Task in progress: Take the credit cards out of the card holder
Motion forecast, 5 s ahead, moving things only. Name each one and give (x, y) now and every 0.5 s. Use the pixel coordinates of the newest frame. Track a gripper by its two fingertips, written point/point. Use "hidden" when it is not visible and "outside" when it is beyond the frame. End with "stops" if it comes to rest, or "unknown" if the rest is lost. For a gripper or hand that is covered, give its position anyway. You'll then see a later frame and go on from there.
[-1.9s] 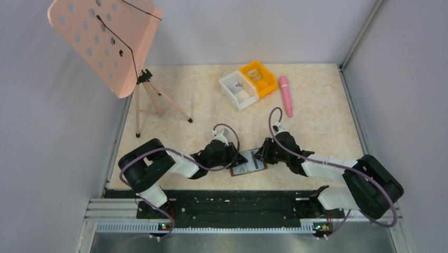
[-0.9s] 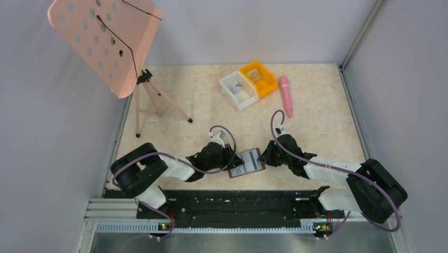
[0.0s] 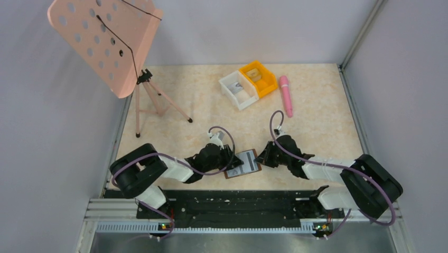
grey credit card with black stripe: (247, 162) (251, 164) (250, 164) (248, 163) (248, 163) (247, 163) (247, 164) (244, 164) (240, 163) (236, 162) (235, 162)
left gripper: (244, 164)/(242, 161) (239, 162)/(237, 159) (244, 163)/(242, 160) (245, 164)/(244, 161) (245, 164)/(244, 161) (245, 164)/(243, 162) (244, 166)/(242, 163) (241, 165)/(240, 163) (237, 166)/(235, 163) (233, 165)/(231, 162) (231, 164)/(230, 162)

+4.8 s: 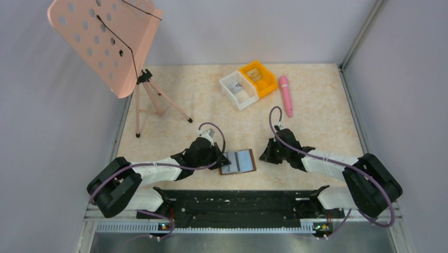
right gripper: (259, 157)/(260, 160) (249, 158)/(250, 161) (243, 159)/(245, 161) stops

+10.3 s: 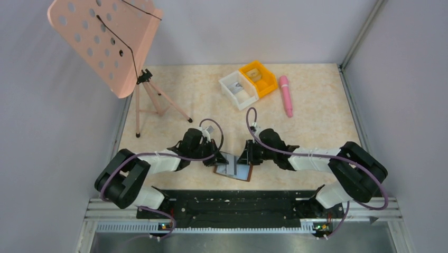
grey credit card with black stripe: (232, 165) (234, 166) (233, 166) (230, 164) (224, 160) (218, 153) (225, 150) (230, 146) (234, 132) (241, 128) (246, 131)
left gripper: (229, 164)/(227, 161) (231, 164)/(230, 162) (230, 164)/(229, 161) (227, 162)/(226, 160) (221, 158)/(219, 156) (215, 153)/(214, 150) (221, 149)/(220, 147) (226, 147)/(225, 145) (224, 143)/(223, 140) (232, 146)/(227, 139) (241, 148)/(235, 138)
right gripper: (237, 161)/(239, 164) (238, 162)/(240, 165) (238, 162)/(240, 165) (238, 161)/(240, 164) (238, 157)/(241, 159) (239, 149)/(241, 151) (232, 144)/(236, 147) (231, 145)/(233, 148) (236, 131)/(238, 133) (243, 127)/(244, 129) (248, 130)/(249, 132)

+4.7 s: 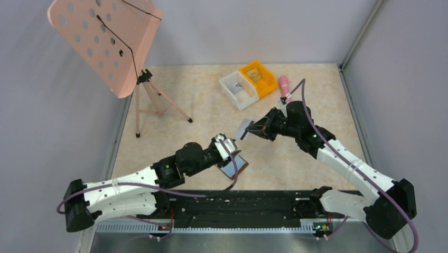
grey credit card with black stripe: (244, 129) (248, 133) (248, 133) (247, 133) hidden hidden (227, 83) (230, 82) (233, 81) stops
left gripper: (241, 151)/(234, 140) (242, 145)/(236, 135) (243, 145)/(240, 137) (240, 141)/(238, 138) (235, 119)/(234, 117) (234, 96)/(233, 94) (227, 90)/(226, 88) (229, 87)/(227, 85) (232, 86)/(230, 84) stops
right gripper: (246, 128)/(247, 130) (250, 132)/(251, 134) (251, 132)/(251, 134) (251, 131)/(254, 138) (255, 134)/(258, 139) (260, 137)/(263, 140) (263, 138)/(265, 140) (261, 139)/(264, 142) (257, 139)/(261, 141) (256, 136)/(259, 139) (256, 133)/(259, 136)

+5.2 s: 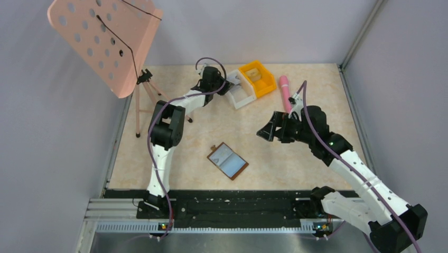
brown card holder: (227, 161) (227, 161) (227, 161) (227, 161) (227, 161) (227, 161) (227, 161) (226, 160) (226, 160) (235, 162) (247, 166)
left gripper: (234, 85)/(232, 83) (234, 84)/(232, 81) (235, 81)/(234, 79) (235, 84)/(233, 80) (227, 89)/(234, 78) (226, 96)/(234, 87) (228, 111)/(232, 107) (221, 127)/(225, 123) (214, 144)/(218, 139) (220, 157)/(225, 154) (230, 164)/(235, 161)
right gripper: (256, 133)/(260, 136) (257, 132)/(260, 134) (257, 129)/(260, 132) (257, 130)/(260, 133) (256, 131)/(259, 133) (256, 137)/(263, 140) (255, 145)/(264, 150) (251, 151)/(258, 155) (248, 157)/(251, 160) (255, 153)/(259, 156) (257, 150)/(261, 153)

